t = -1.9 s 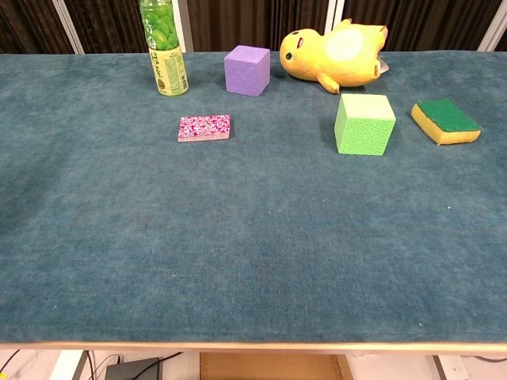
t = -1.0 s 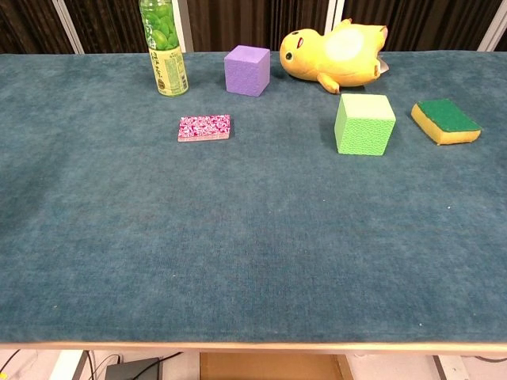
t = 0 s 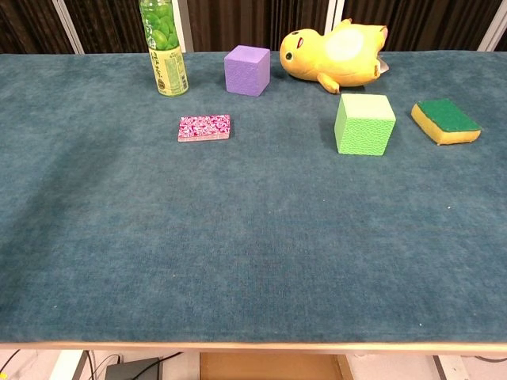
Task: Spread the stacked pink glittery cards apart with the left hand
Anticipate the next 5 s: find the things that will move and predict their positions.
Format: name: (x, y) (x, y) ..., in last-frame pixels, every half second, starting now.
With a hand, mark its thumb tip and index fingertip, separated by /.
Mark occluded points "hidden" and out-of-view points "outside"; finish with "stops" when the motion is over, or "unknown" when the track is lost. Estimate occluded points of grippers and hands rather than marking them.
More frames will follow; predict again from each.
left hand: outside outside (159, 123)/(178, 78) (188, 136)/(200, 100) (196, 144)/(205, 114) (202, 141)/(210, 115) (201, 141)/(208, 115) (201, 139)/(205, 113) (200, 138)/(204, 111) (199, 133)/(204, 107) (198, 132)/(204, 106)

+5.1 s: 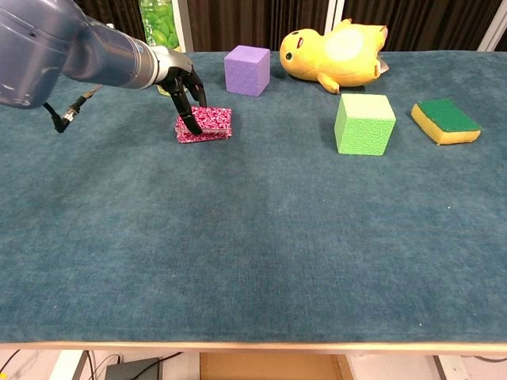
pink patterned cards: (204, 119) (208, 117) (232, 126) (246, 138) (260, 144) (264, 151) stops
pink patterned cards: (204, 120) (208, 119) (232, 128) (246, 140) (260, 146) (263, 154) stops
left hand: (198, 133)/(204, 107) (201, 133)/(207, 106) (224, 143)/(231, 113) (238, 155)/(245, 125) (252, 160)/(259, 130) (255, 167)/(263, 138) (251, 161)/(261, 133) (255, 161)/(265, 133) (260, 165)/(269, 138) (261, 169)/(269, 142) (263, 170)/(270, 142)

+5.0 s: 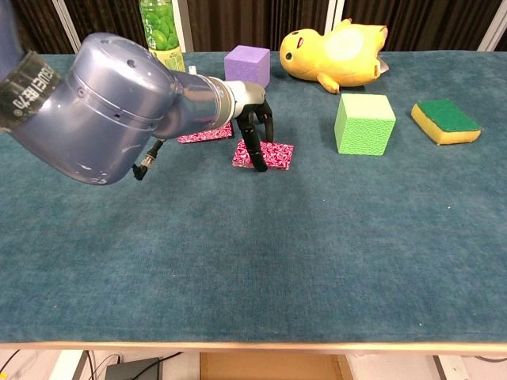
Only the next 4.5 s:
pink patterned cards: (263, 154) (261, 152) (260, 144) (258, 142) (223, 147) (192, 163) (190, 174) stops
left hand: (263, 170)/(270, 142) (261, 169)/(268, 141) (258, 161)/(266, 133) (256, 159)/(264, 131) (220, 162)/(233, 134) (187, 180)/(203, 150) (184, 191)/(200, 161) (184, 184)/(205, 146) (172, 127)/(195, 70) (19, 116)/(46, 21)

